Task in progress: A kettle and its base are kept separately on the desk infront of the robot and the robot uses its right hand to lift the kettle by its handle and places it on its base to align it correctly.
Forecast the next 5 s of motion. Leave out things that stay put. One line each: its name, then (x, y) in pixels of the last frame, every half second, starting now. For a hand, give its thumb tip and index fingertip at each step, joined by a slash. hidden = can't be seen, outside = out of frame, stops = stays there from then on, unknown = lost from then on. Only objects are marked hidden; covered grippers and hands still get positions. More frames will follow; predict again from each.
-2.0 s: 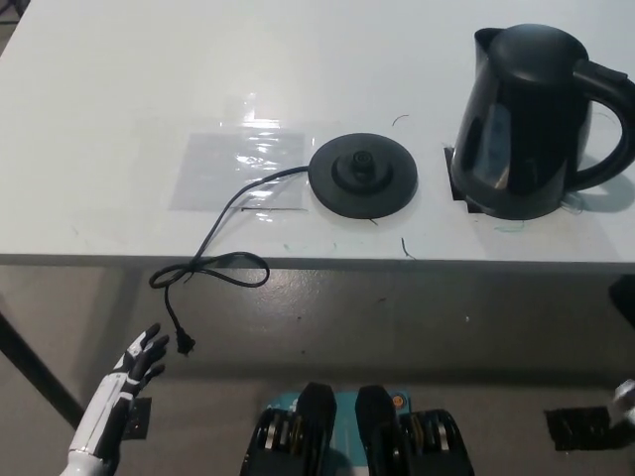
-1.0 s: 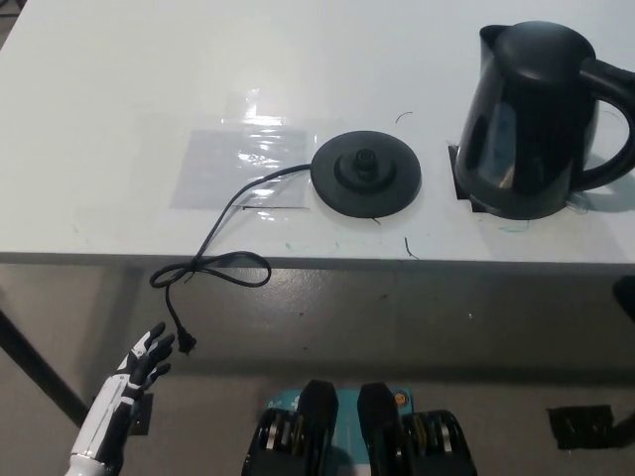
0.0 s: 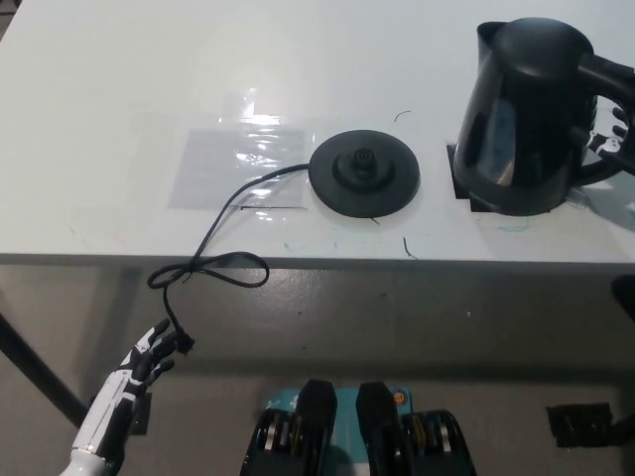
black electric kettle: (537, 117) (541, 108) (554, 111) (570, 121) (514, 63) (446, 62) (398, 73) (371, 80) (364, 94) (377, 96) (396, 100)
left robot hand: (173, 363)/(168, 322) (175, 361)/(169, 321) (176, 360)/(171, 319) (174, 356)/(169, 316) (178, 358)/(174, 318) (178, 361)/(174, 321) (180, 363)/(177, 323) (183, 365)/(181, 323) (186, 363)/(184, 322) (187, 361)/(186, 321) (187, 357)/(186, 317)
right robot hand: (573, 134)/(615, 111) (587, 120)/(619, 90) (601, 116)/(617, 91) outside (597, 28)/(615, 6) (530, 28)/(564, 2) (469, 31)/(494, 7) (440, 33)/(459, 1) (428, 48)/(436, 10) (444, 60)/(456, 28) (469, 83)/(484, 50)

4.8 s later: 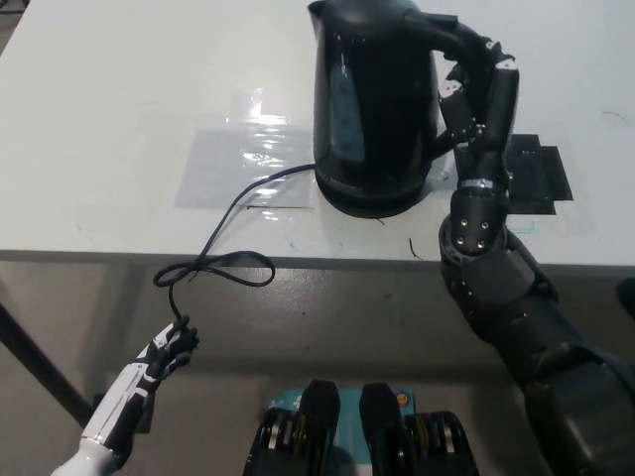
black electric kettle: (387, 96) (409, 106) (394, 110) (380, 107) (382, 99) (391, 101) (378, 108) (354, 111) (356, 106) (379, 106) (380, 110)
left robot hand: (188, 359)/(187, 318) (186, 355)/(185, 315) (186, 354)/(186, 314) (187, 353)/(187, 313) (189, 352)/(189, 312) (189, 349)/(189, 310) (189, 348)/(189, 309) (191, 347)/(192, 308) stops
right robot hand: (455, 71)/(470, 40) (489, 99)/(504, 65) (457, 107)/(473, 63) (434, 98)/(448, 53) (444, 81)/(459, 48) (461, 90)/(480, 63) (443, 104)/(456, 69) (414, 106)/(425, 61) (417, 92)/(427, 49) (444, 82)/(458, 54) (441, 109)/(477, 77)

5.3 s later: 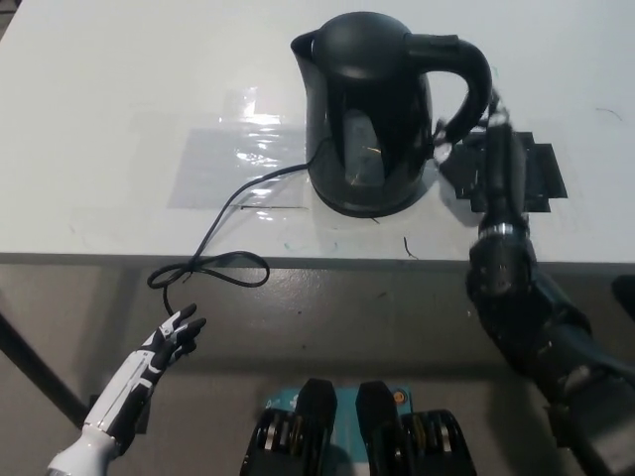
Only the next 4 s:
left robot hand: (193, 346)/(195, 307) (193, 346)/(195, 307) (192, 347)/(193, 308) (192, 349)/(193, 310) (188, 353)/(189, 314) (180, 367)/(177, 326) (173, 384)/(167, 344) stops
right robot hand: (440, 125)/(488, 91) (433, 153)/(476, 123) (440, 154)/(482, 113) (466, 208)/(527, 116) (514, 309)/(584, 205) (533, 422)/(599, 324) (520, 439)/(580, 344) (516, 447)/(573, 351) (514, 444)/(570, 349)

